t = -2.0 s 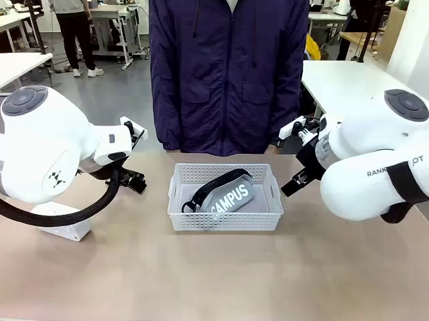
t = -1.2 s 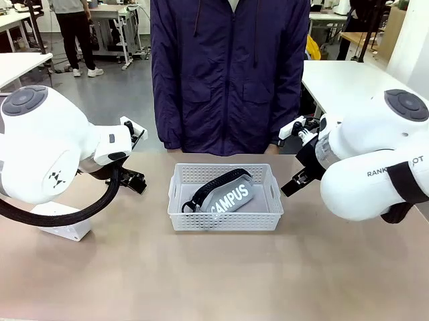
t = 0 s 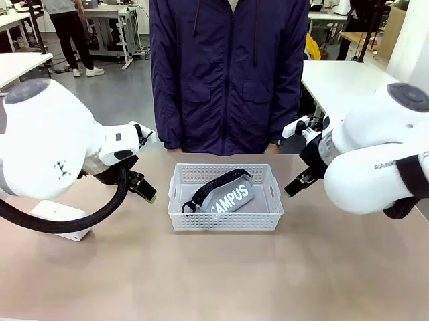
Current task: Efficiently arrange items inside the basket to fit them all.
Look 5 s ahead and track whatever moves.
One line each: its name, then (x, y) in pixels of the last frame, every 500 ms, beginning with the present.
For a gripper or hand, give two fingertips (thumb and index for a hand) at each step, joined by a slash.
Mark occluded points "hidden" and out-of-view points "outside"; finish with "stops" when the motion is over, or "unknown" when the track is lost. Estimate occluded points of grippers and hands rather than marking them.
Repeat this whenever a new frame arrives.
grey CAMPUS pencil pouch: (223, 195) (223, 195) (223, 195) (223, 195) (227, 190) (241, 186) (253, 191) stops
hand on the left: (183, 164)/(178, 173) (189, 152)/(185, 160) (200, 146)/(197, 159) (216, 163)/(203, 181) (227, 175)/(210, 191) (245, 173)/(242, 186) (248, 174)/(251, 191) (210, 147)/(207, 155) (177, 151)/(172, 158) (164, 159)/(159, 167) (165, 160)/(160, 168)
hand on the right: (261, 159)/(265, 168) (253, 153)/(258, 159) (245, 142)/(248, 154) (234, 152)/(240, 168) (234, 162)/(240, 177) (241, 159)/(248, 169) (247, 160)/(255, 168) (247, 148)/(252, 154) (252, 152)/(256, 159) (252, 155)/(256, 163) (254, 155)/(258, 164)
robot's left gripper: (152, 199)/(128, 186) (139, 175)/(115, 172) (77, 119)/(72, 142) outside outside outside/(6, 144) outside/(5, 144) outside/(6, 144) outside/(7, 145) (69, 142)/(58, 170) (71, 186)/(38, 186)
robot's right gripper: (310, 178)/(287, 193) (322, 171)/(296, 178) (363, 148)/(344, 131) outside outside outside outside stops

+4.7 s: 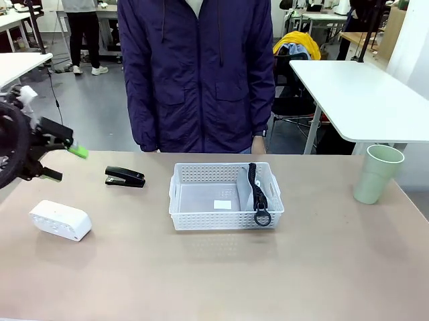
hand on the left: (160, 160)/(155, 169) (168, 159)/(163, 167) (177, 158)/(172, 166) (185, 156)/(180, 165) stops
hand on the right: (251, 155)/(255, 163) (255, 156)/(260, 164) (260, 156)/(265, 165) (265, 156)/(269, 165) stops
robot's left gripper: (86, 158)/(61, 177) (48, 198)/(13, 189) (54, 198)/(20, 190) (52, 210)/(27, 195) (14, 234)/(32, 204) (12, 234)/(27, 204) (19, 215)/(39, 185) (29, 216)/(50, 188) (44, 234)/(66, 209) (53, 238)/(70, 219) (59, 235)/(65, 229)

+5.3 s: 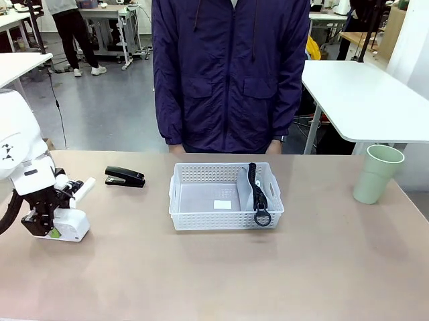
white power strip: (58, 224) (46, 186) (43, 165) (47, 156) (89, 149) (166, 157) (206, 178) (207, 189) (203, 193) (202, 197) (202, 199)
hand on the right: (265, 156)/(270, 165) (266, 156)/(271, 165) (267, 156)/(271, 165) (267, 156)/(271, 165) (267, 156)/(272, 165) (267, 156)/(272, 164) (267, 155)/(272, 164) (266, 155)/(270, 163) (265, 154)/(270, 163) (264, 154)/(268, 162) (259, 151)/(261, 158)
robot's left gripper: (56, 237)/(68, 223) (54, 212)/(65, 198) (52, 161)/(62, 151) (56, 162)/(65, 153) (90, 158)/(96, 148) (187, 169)/(188, 157) (216, 184)/(218, 175) (211, 200)/(214, 191) (205, 204)/(206, 195) (203, 205)/(205, 194) (204, 201)/(207, 185)

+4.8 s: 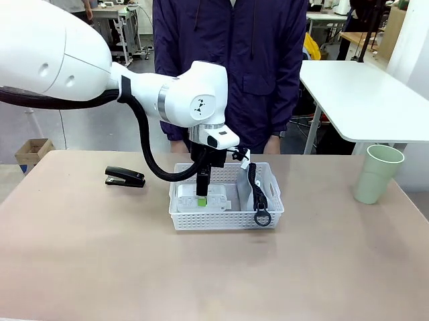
white power strip: (202, 199) (202, 199) (202, 199) (204, 199) (216, 197) (228, 195) (233, 194) stops
hand on the left: (188, 152)/(184, 162) (189, 144)/(185, 153) (189, 152)/(186, 163) (191, 178)/(189, 194) (203, 175)/(202, 192) (214, 173)/(214, 191) (202, 168)/(201, 184) (174, 163)/(170, 173) (163, 160)/(158, 168) stops
hand on the right: (263, 153)/(267, 161) (253, 147)/(252, 152) (236, 150)/(235, 158) (215, 161)/(219, 180) (215, 159)/(222, 180) (215, 157)/(225, 180) (219, 154)/(228, 174) (225, 152)/(231, 164) (230, 152)/(234, 161) (234, 154)/(238, 162) (238, 155)/(242, 164)
robot's left gripper: (202, 205)/(206, 189) (204, 176)/(206, 159) (129, 151)/(131, 136) outside outside outside outside outside outside outside outside

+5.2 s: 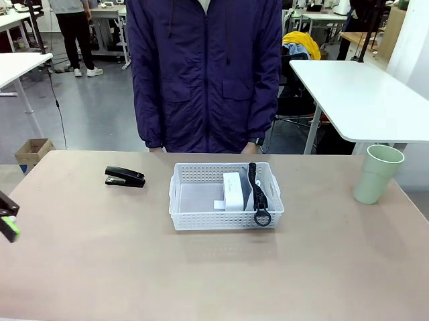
hand on the left: (166, 159)/(160, 168) (183, 159)/(177, 168) (187, 157)/(182, 166) stops
hand on the right: (240, 156)/(244, 165) (261, 157)/(265, 165) (267, 157)/(271, 166) stops
robot's left gripper: outside/(13, 237) outside/(13, 239) (57, 191)/(82, 168) (74, 182)/(84, 157) (77, 181)/(86, 157) (97, 171)/(106, 147) (113, 175)/(122, 157) (118, 188)/(128, 170) (120, 192)/(127, 179) (124, 188)/(128, 180) (125, 186)/(128, 179)

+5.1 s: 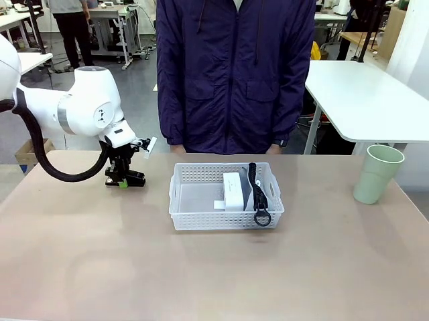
black stapler: (125, 177) (121, 176) (107, 164) (101, 187) (102, 181) (103, 180) (159, 169) (193, 169) (204, 182) (200, 196) (197, 198)
robot's left gripper: (125, 186)/(128, 179) (121, 185)/(124, 178) (110, 174)/(112, 166) (106, 196)/(106, 186) (106, 191)/(106, 182) (108, 190)/(109, 181) (172, 175)/(172, 164) (210, 173)/(208, 164) (208, 190)/(204, 183) (204, 206)/(199, 199) (203, 208)/(196, 196)

